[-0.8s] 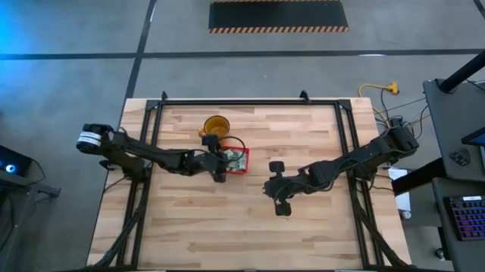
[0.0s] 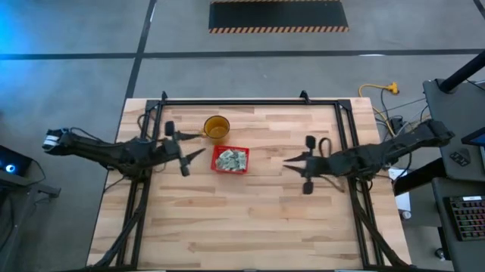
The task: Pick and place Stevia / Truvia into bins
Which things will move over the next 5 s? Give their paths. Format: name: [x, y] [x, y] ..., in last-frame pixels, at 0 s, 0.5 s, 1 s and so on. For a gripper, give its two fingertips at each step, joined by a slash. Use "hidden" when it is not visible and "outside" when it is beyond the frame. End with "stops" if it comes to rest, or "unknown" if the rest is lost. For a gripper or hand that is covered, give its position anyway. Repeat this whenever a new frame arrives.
robot's left gripper: [203, 135]/[207, 147] [179, 132]/[183, 143] [180, 136]/[183, 147] [187, 149]/[189, 161] [188, 145]/[189, 157] [189, 144]/[191, 155] [188, 143]/[190, 154] [189, 143]/[191, 154] [191, 148]/[192, 159] [193, 151]/[194, 162] [195, 153]/[196, 163]
robot's right gripper: [283, 164]/[283, 162] [301, 168]/[300, 166] [295, 159]/[295, 157] [302, 160]/[302, 157] [302, 159]/[301, 157] [303, 163]/[303, 161] [310, 166]/[309, 163] stops

